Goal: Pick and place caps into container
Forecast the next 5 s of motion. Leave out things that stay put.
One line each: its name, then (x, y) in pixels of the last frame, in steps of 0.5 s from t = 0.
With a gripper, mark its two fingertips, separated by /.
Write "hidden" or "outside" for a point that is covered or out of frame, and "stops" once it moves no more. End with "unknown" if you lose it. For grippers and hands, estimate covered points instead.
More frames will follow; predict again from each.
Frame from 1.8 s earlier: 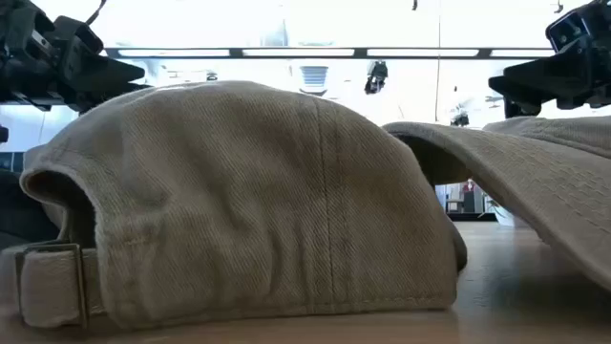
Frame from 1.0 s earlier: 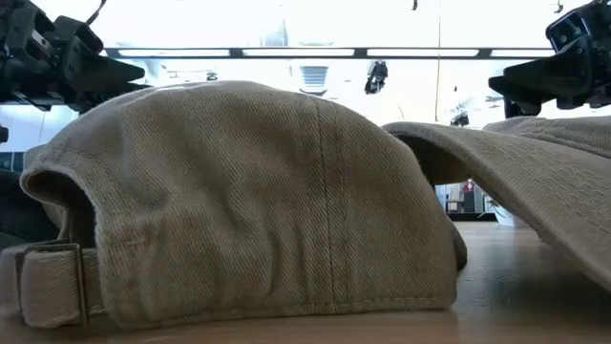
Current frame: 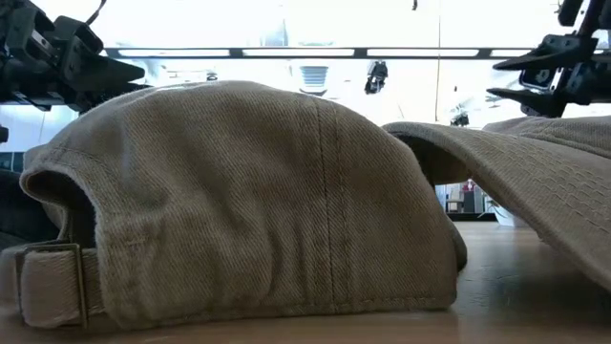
tan baseball cap: (539, 189) (539, 189) (539, 189) (539, 189) (539, 189) (541, 188) (563, 175) (569, 153) (554, 129) (520, 81) (426, 39)
tan baseball cap with buckle: (239, 205) (239, 205) (239, 205) (239, 205) (239, 205) (239, 205) (287, 208) (327, 210) (338, 208) (327, 210) (323, 210)
robot's left gripper: (155, 99)/(143, 84) (155, 99)/(143, 84) (158, 66)/(148, 39) (161, 45)/(153, 18) (161, 34)/outside (177, 15)/outside (356, 133)/(400, 60) (474, 132)/(514, 63) (460, 135)/(498, 75) (497, 48)/(499, 44) outside
robot's right gripper: (493, 72)/(488, 90) (498, 68)/(495, 88) (485, 120)/(490, 138) (454, 80)/(458, 98) (514, 54)/(527, 79) outside outside outside (603, 203)/outside (568, 104)/(575, 141) outside

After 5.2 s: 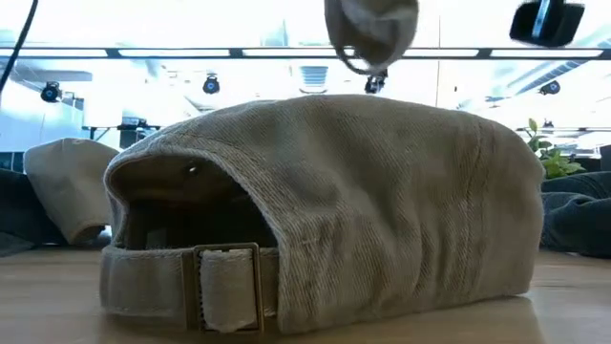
tan baseball cap: (372, 24) (359, 101) hidden hidden hidden hidden hidden (372, 182) stops
tan baseball cap with buckle: (323, 210) (323, 210) (323, 210) (322, 211) (318, 212) (314, 214) (342, 218) (472, 229) (488, 227) (492, 229) (480, 229)
tan baseball cap: (119, 193) (119, 193) (119, 193) (121, 193) (129, 195) (137, 196) (147, 197) (163, 199) stops
robot's left gripper: outside (349, 68)/(349, 68) (364, 128)/(366, 127) (334, 102)/(348, 93) (263, 13)/outside (184, 208)/(201, 195) (254, 207)/(280, 169) (304, 92)/(325, 43) (288, 122)/(306, 103) (290, 163)/(308, 148) (299, 186)/(317, 172)
robot's right gripper: outside outside/(490, 20) (490, 2)/(490, 26) (491, 8)/(491, 31) (523, 48)/(524, 75) (477, 98)/(482, 136) (392, 217)/(408, 242) (456, 189)/(465, 197) (398, 152)/(409, 164) (455, 267)/(458, 269) (436, 256)/(424, 253)

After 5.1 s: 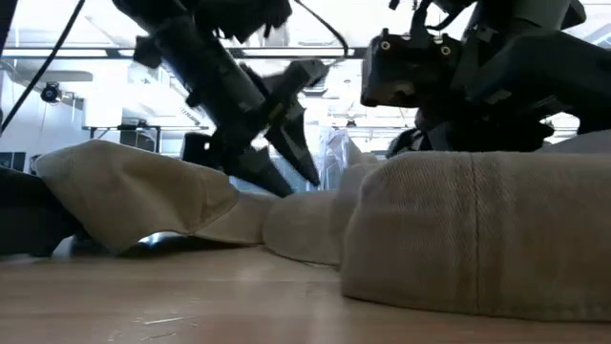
tan baseball cap with buckle: (477, 229) (466, 203) (458, 202) (447, 229) (423, 207) (406, 192) (390, 178) (374, 164) (377, 168) (379, 172) (380, 174)
tan baseball cap: (164, 198) (143, 199) (120, 199) (124, 202) stops
robot's left gripper: (298, 199)/(318, 185) (280, 220)/(300, 202) (262, 221)/(283, 200) (312, 165)/(332, 133) (315, 136)/(316, 134) outside (347, 32)/(347, 32) (362, 117)/(362, 117) (363, 147)/(365, 145) (349, 130)/(363, 119) (290, 41)/(301, 26)
robot's right gripper: (429, 259)/(416, 255) (421, 278)/(409, 271) (412, 278)/(402, 272) (367, 260)/(366, 257) (384, 134)/(383, 140) outside/(442, 8) (464, 22)/(470, 28) (467, 32)/(474, 38) (470, 42)/(476, 47) stops

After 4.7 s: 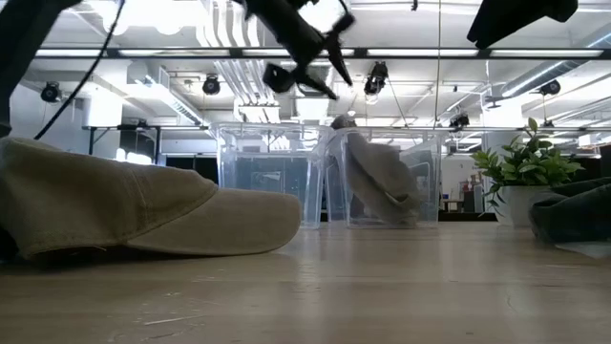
tan baseball cap: (129, 203) (129, 203) (129, 203) (189, 213) (203, 218) (202, 219) (229, 220) (269, 218) (266, 214) (273, 215) (298, 219)
robot's left gripper: (338, 96)/(351, 84) (236, 38)/(247, 22) (96, 151)/(114, 145) (207, 227)/(225, 217) (257, 171)/(253, 174) (132, 122)/(150, 111) (71, 200)/(98, 190) (192, 214)/(213, 207) (271, 156)/(289, 144) (105, 62)/(126, 19) (129, 48)/outside
robot's right gripper: (470, 41)/(476, 47) (454, 37)/(460, 49) (422, 94)/(430, 111) (429, 107)/(437, 124) (444, 118)/(452, 136) (462, 114)/(465, 134) (386, 96)/(391, 121) (396, 195)/(400, 211) (343, 112)/(343, 132) (322, 159)/(330, 168) (361, 215)/(367, 219)

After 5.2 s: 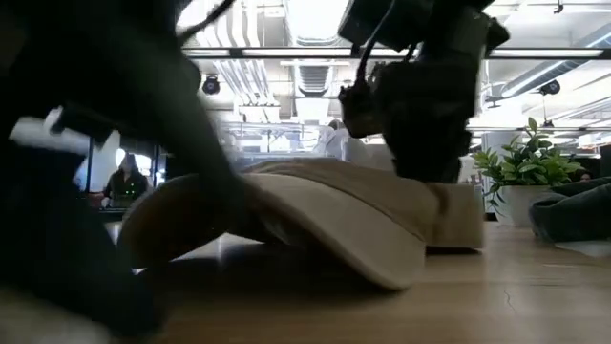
tan baseball cap: (307, 220) (365, 205) (373, 196) (361, 123) (368, 58) (367, 136) (380, 163) (380, 165) stops
dark gray baseball cap: hidden (11, 213) (11, 213) (11, 213) (11, 213) (11, 213) (11, 213) (11, 213) (11, 213) (31, 215) (126, 224)
robot's left gripper: (127, 292)/(209, 181) (236, 180)/(269, 149) (281, 159)/(295, 146) outside outside (368, 99)/(368, 99) (378, 148)/(381, 147) (349, 132)/(363, 126) (319, 50)/(332, 37) (108, 22)/outside outside
robot's right gripper: (402, 231)/(405, 235) (445, 229)/(443, 237) (429, 207)/(428, 219) (458, 62)/(462, 73) (487, 37)/(494, 45) (491, 61)/(500, 67) (493, 72)/(504, 78) (494, 72)/(504, 79) (516, 81)/(525, 87) (508, 67)/(508, 88) (487, 94)/(489, 112)

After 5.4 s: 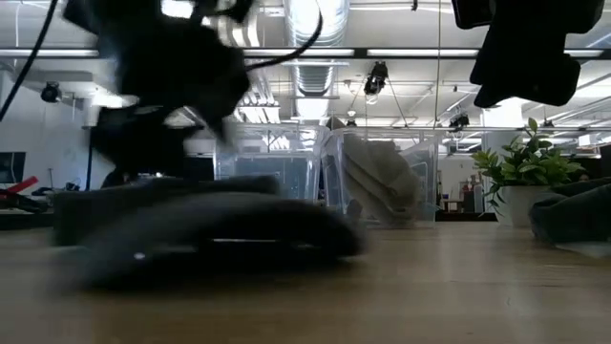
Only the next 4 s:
dark gray baseball cap: (202, 231) (280, 224) (359, 217) (375, 217) (352, 216) (333, 200) (313, 181) (293, 163) (267, 172)
dark gray baseball cap: (588, 214) (588, 214) (588, 214) (588, 214) (583, 214) (564, 215) stops
robot's left gripper: (187, 189)/(210, 152) (271, 87)/(285, 69) (318, 166)/(333, 161) (313, 237)/(330, 233) (313, 244)/(335, 236) (311, 242)/(335, 230) outside outside outside
robot's right gripper: (476, 83)/(479, 102) (508, 128)/(521, 144) (533, 196)/(556, 209) (495, 199)/(520, 216) (474, 209)/(497, 228) (394, 141)/(403, 158) (382, 2)/(382, 2) (325, 30)/(325, 30) (277, 133)/(280, 136)

